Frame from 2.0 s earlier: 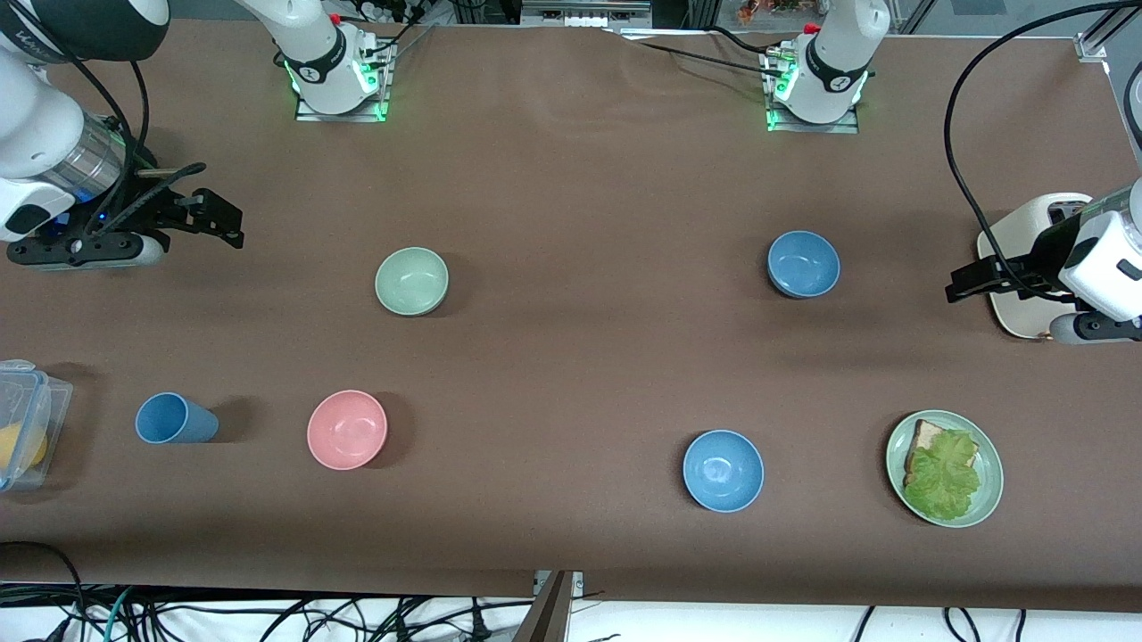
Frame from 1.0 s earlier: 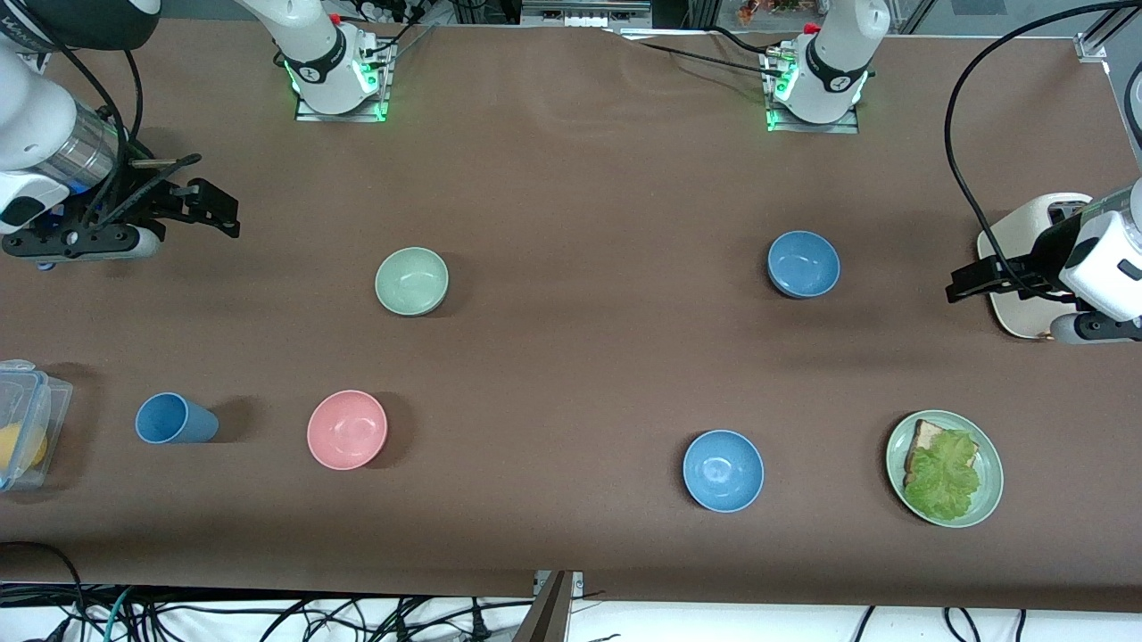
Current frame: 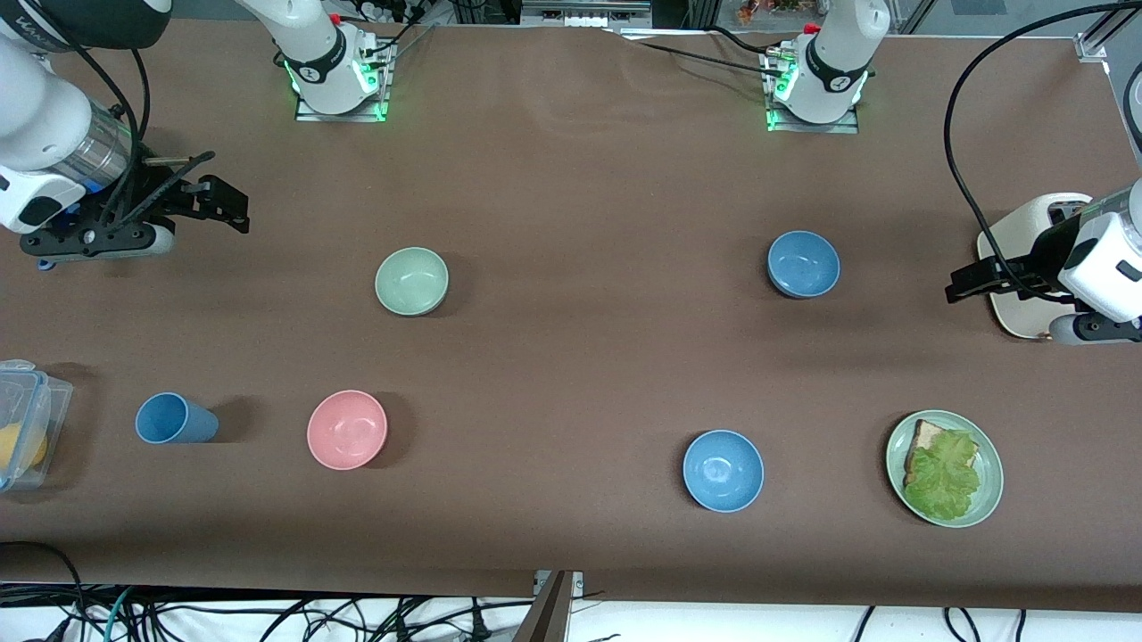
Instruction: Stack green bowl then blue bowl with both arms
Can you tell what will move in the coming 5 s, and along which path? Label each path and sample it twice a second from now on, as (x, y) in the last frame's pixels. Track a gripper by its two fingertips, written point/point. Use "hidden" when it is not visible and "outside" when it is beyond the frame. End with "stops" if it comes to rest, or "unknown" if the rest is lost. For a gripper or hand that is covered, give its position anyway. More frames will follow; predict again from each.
green bowl: (410, 282) (410, 282) (410, 282) (410, 282) (410, 282) (411, 282) (415, 282) (462, 305) (572, 314) (586, 325) (589, 328)
robot's left gripper: (950, 295)/(1016, 292) (951, 296)/(1016, 292) (951, 296)/(1016, 292) (951, 296)/(1016, 292) (951, 296)/(1016, 292) (951, 296)/(1017, 292) (951, 296)/(1016, 292) (950, 297)/(1016, 293) (947, 303)/(1011, 298) (911, 325)/(969, 319) (864, 328)/(912, 325)
robot's right gripper: (178, 235)/(244, 230) (181, 234)/(246, 229) (189, 232)/(254, 227) (218, 240)/(281, 236) (346, 277)/(396, 276) (364, 300)/(408, 300) (385, 302)/(402, 302) (428, 305)/(430, 306) (561, 309)/(563, 309) (528, 330)/(553, 341) (322, 324)/(379, 334)

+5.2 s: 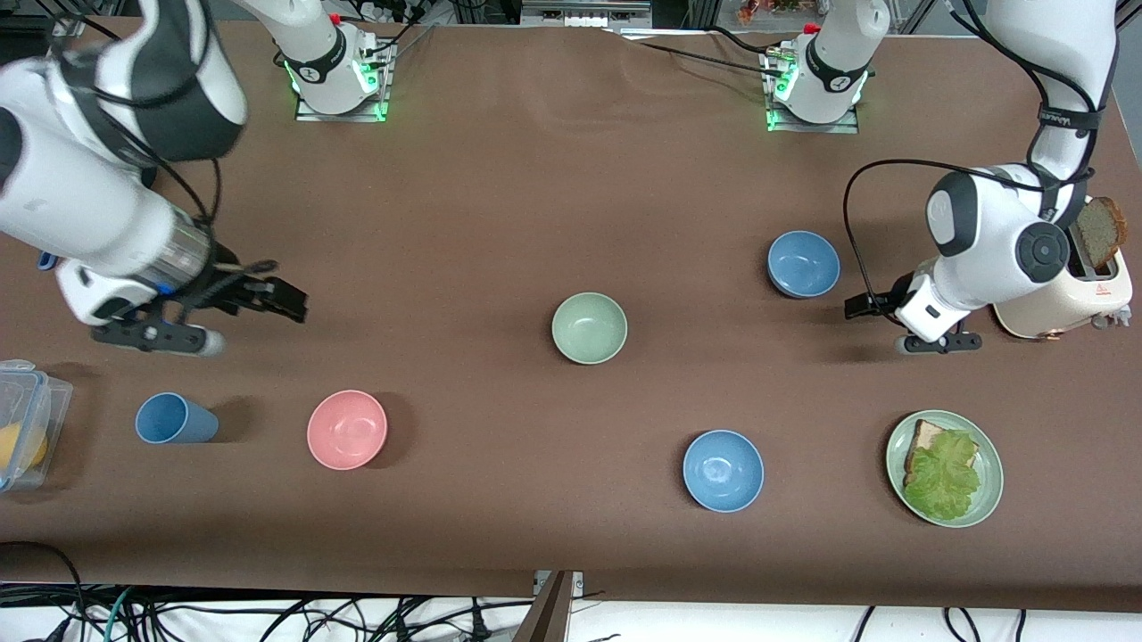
blue bowl: (803, 264) (803, 264) (797, 269) (792, 275) (755, 285) (654, 307) (603, 324) (596, 327) stops
robot's left gripper: (848, 314)/(893, 312) (817, 283)/(859, 284) (816, 267)/(850, 268) (828, 269)/(831, 269) (798, 289)/(800, 290) (676, 304)/(679, 304) (628, 319)/(630, 319) (622, 319)/(624, 319) (617, 328)/(637, 325) (643, 333)/(696, 323) (776, 311)/(836, 309)
robot's right gripper: (240, 310)/(299, 316) (179, 244)/(241, 250) (154, 247)/(219, 248) (154, 247)/(220, 245) (148, 245)/(215, 243) stops

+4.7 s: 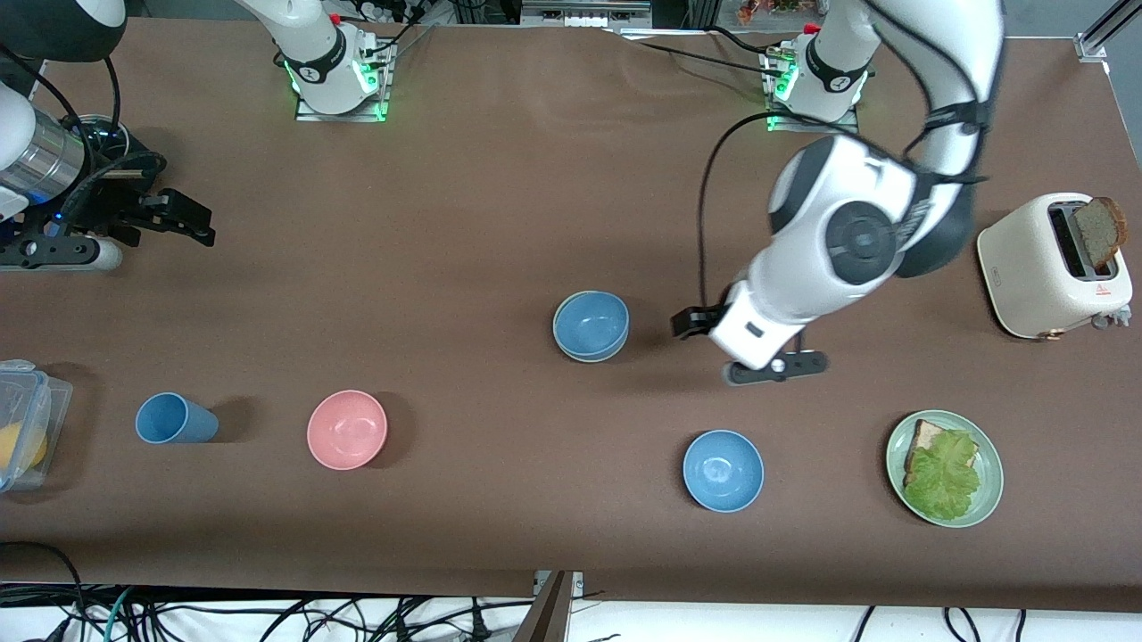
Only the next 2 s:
robot's left gripper: (685, 332)/(742, 325) (829, 289)/(894, 290) (917, 266)/(987, 268) (941, 264)/(1008, 263) (928, 268)/(994, 268)

